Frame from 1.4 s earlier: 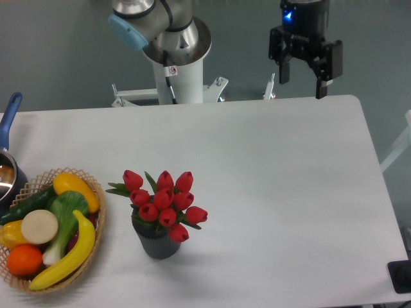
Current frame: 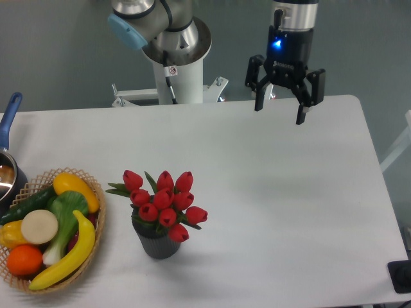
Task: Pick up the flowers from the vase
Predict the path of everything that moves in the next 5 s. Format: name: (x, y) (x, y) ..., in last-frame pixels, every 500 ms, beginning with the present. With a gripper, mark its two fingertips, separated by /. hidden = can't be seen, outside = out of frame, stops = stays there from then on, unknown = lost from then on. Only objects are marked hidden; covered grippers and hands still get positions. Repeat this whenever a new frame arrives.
red tulip bouquet: (161, 205) (161, 205) (161, 205) (161, 205) (161, 205) (161, 205) (161, 205) (160, 207) (158, 208) (157, 210) (152, 210)
gripper: (300, 122)/(261, 110) (279, 134)/(240, 120) (246, 155)/(209, 138) (223, 176)/(189, 154) (198, 196)/(168, 170) (191, 205)/(162, 177) (182, 212)/(155, 184) (175, 221)/(148, 191) (171, 224)/(145, 193) (171, 227)/(145, 196) (165, 230)/(143, 202)

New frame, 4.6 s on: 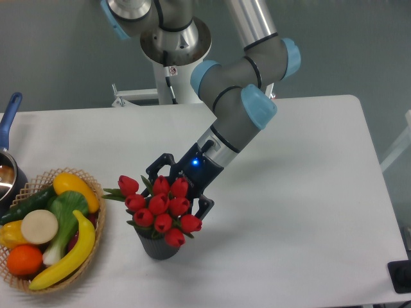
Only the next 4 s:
red tulip bouquet: (157, 210) (151, 210) (146, 206) (143, 204) (146, 197) (152, 188) (156, 175) (163, 160) (178, 148)
gripper: (171, 229)/(145, 197) (162, 229)/(143, 205) (158, 227)/(142, 205) (154, 223)/(140, 205) (155, 220)/(142, 203) (160, 212)/(144, 194) (164, 203)/(147, 185) (164, 186)/(145, 167) (177, 178)/(155, 159)

